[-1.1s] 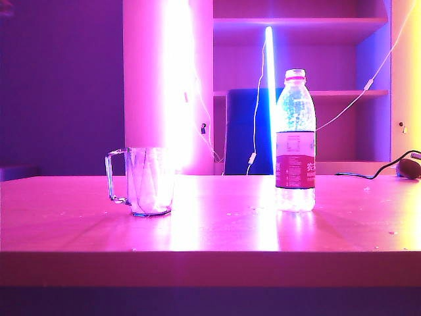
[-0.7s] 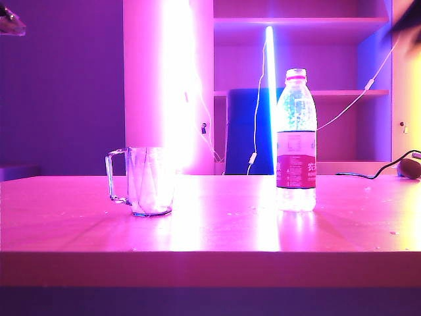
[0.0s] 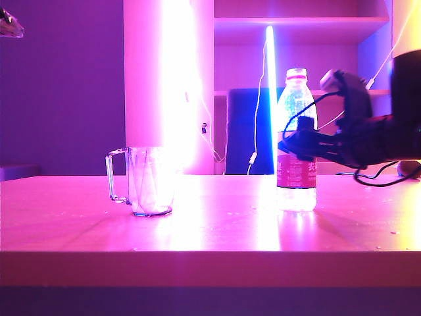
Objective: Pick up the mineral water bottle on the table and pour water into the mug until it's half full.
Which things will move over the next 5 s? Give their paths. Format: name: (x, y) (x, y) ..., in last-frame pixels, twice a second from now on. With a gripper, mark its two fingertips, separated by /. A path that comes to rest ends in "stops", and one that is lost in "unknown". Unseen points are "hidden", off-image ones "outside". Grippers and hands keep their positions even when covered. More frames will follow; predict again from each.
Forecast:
clear water bottle with red label: (296, 142) (296, 135) (279, 125) (244, 127) (240, 135) (231, 119) (235, 108) (235, 98) (240, 101) (241, 103) (241, 113)
robot's right gripper: (281, 146)/(316, 152) (274, 153)/(297, 158) (265, 138)/(282, 132) (236, 155)/(245, 136) (250, 154)/(252, 132) (242, 133)/(242, 111) (250, 123)/(248, 100) (251, 116)/(248, 93) (255, 118)/(251, 96) (254, 119)/(254, 96) (226, 138)/(246, 125)

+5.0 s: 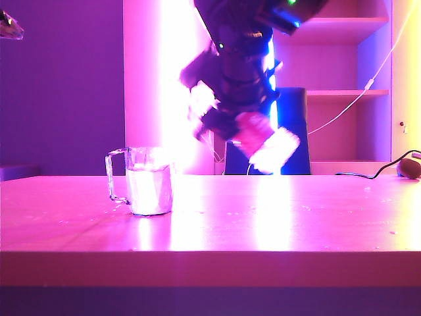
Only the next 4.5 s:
clear water bottle with red label: (237, 113) (280, 117) (305, 141) stops
robot's left gripper: (19, 36)/(19, 36) (19, 36)/(19, 36) (19, 37)/(19, 37) outside outside outside outside stops
robot's right gripper: (229, 139)/(248, 123) (266, 133)/(291, 133) (275, 162)/(318, 163) (280, 153)/(329, 152) (275, 126)/(330, 129) (282, 38)/(282, 38) outside outside outside outside

